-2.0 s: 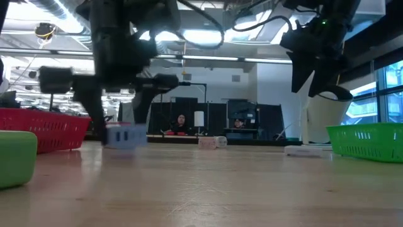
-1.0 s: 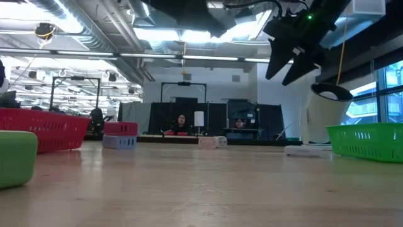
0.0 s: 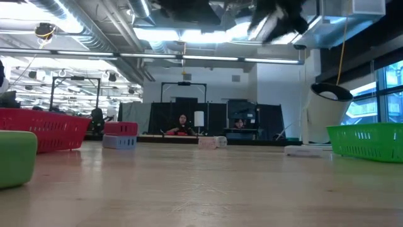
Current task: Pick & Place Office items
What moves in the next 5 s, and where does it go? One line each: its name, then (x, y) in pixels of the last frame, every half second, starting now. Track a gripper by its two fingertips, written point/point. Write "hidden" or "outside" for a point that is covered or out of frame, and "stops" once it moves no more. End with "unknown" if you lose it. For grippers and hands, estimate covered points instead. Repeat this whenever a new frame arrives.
lavender USB charger: (222, 16) (223, 17) (223, 17) (226, 17) (229, 18) (297, 63) (366, 108) (378, 125) hidden hidden hidden
robot's left gripper: (209, 22)/(219, 23) (209, 25)/(219, 23) (209, 25)/(219, 23) (209, 24)/(220, 23) (208, 33)/(223, 24) (187, 83)/(202, 71) (172, 94)/(187, 86) (131, 107)/(142, 106) (120, 110)/(135, 113) (116, 122)/(131, 126) (116, 125)/(128, 128)
robot's right gripper: (248, 33)/(262, 45) outside/(235, 17) (205, 7)/(221, 31) (208, 14)/(215, 25) (219, 12)/(224, 20) (322, 58)/(326, 63) (384, 108)/(387, 109) (372, 115)/(376, 116) (372, 115)/(378, 116) (366, 114)/(373, 116) (365, 113)/(372, 117)

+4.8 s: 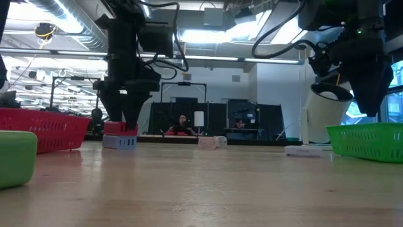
red USB charger: (120, 129) (123, 127) (203, 35) (204, 23) (210, 15) (219, 12) (226, 15) (249, 25) (314, 47) (383, 95) (380, 113)
robot's left gripper: (116, 124)/(130, 129) (118, 124)/(130, 126) (197, 44)/(207, 34) (196, 11)/(205, 3) (205, 17)/(215, 15) (214, 11)/(225, 9) (214, 11)/(225, 9) (212, 17)/(227, 9) (198, 47)/(211, 37) (189, 54)/(200, 48) (189, 57)/(201, 50)
robot's right gripper: (365, 113)/(372, 117) (364, 113)/(372, 116) (313, 71)/(324, 82) (251, 1)/(265, 21) outside/(238, 15) (209, 5)/(225, 29) (213, 10)/(219, 20) (223, 17)/(228, 26) (306, 45)/(313, 50) (383, 101)/(391, 99) (374, 121)/(383, 118)

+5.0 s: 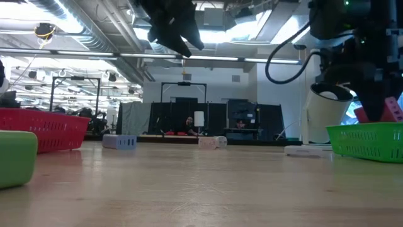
red USB charger: (380, 113) (382, 121) stops
lavender USB charger: (119, 142) (119, 142) (119, 142) (119, 142) (119, 142) (123, 142) (156, 117) (202, 22) (208, 14) (205, 28) (207, 34)
robot's left gripper: (189, 57)/(201, 50) (183, 62)/(195, 55) (147, 82)/(141, 78) (133, 114)/(108, 116) (133, 131)/(112, 135) (134, 144)/(118, 148) (157, 122)/(150, 126) (214, 18)/(219, 14) outside (199, 33)/(207, 32) (212, 37)/(220, 36)
robot's right gripper: (374, 121)/(383, 118) (375, 126)/(388, 122) (374, 128)/(391, 120) (350, 100)/(370, 95) (319, 74)/(338, 75) (316, 72)/(335, 74) (314, 72)/(333, 74) (288, 65)/(310, 72) (258, 46)/(277, 60) (239, 14)/(257, 31) (221, 13)/(239, 36)

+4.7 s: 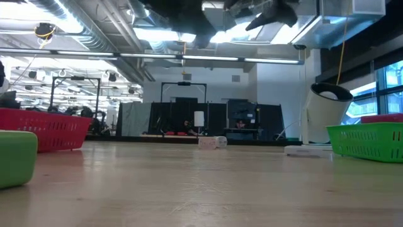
lavender USB charger: (204, 34) (209, 34) (214, 33) (213, 34) (230, 38) (275, 59) (320, 80) (365, 102) (373, 107) (358, 126) hidden
robot's left gripper: (205, 35)/(214, 34) (214, 33)/(223, 31) (216, 32)/(224, 30) (216, 31)/(224, 31) (215, 35)/(228, 25) (214, 39)/(228, 26) (203, 63)/(218, 50) (203, 64)/(217, 51) (203, 64)/(218, 51) (204, 64)/(218, 51) (196, 77)/(211, 62)
robot's right gripper: (228, 9)/(246, 30) (210, 14)/(228, 39) (205, 28)/(220, 46) (209, 34)/(216, 42) (223, 40)/(229, 46) (270, 44)/(276, 47) (333, 89)/(341, 89) (359, 107)/(367, 105) (368, 111)/(377, 109) (363, 112)/(378, 109) (350, 105)/(368, 102)

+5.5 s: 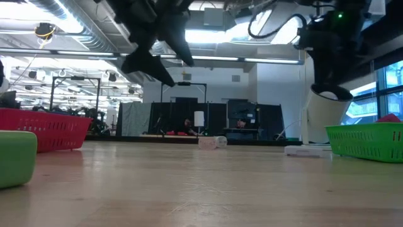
green and white case: (15, 159) (15, 159) (15, 159) (15, 159) (15, 159) (15, 159) (16, 152) (14, 146) (66, 105) (149, 37) hidden
robot's left gripper: (172, 86)/(190, 68) (147, 70)/(169, 41) (125, 59)/(145, 23) (110, 96)/(119, 61) (60, 60)/outside (60, 96)/outside (48, 121)/outside (49, 149)/outside (67, 122)/(1, 120) (198, 2)/outside outside
robot's right gripper: (318, 88)/(332, 87) (293, 76)/(307, 84) (290, 65)/(303, 79) (290, 64)/(303, 78) (291, 64)/(303, 78) (291, 64)/(303, 78) (291, 65)/(303, 78) (291, 65)/(303, 78) (291, 65)/(303, 78) (283, 58)/(295, 74) (253, 5)/(260, 37)

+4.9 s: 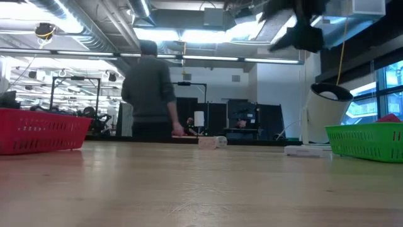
green and white case: hidden hidden hidden hidden hidden hidden hidden hidden (347, 57) (388, 92) (401, 106)
robot's right gripper: (262, 27)/(272, 53) outside outside outside outside outside outside outside (339, 63)/(347, 68) (386, 104)/(398, 106) (402, 111)/outside

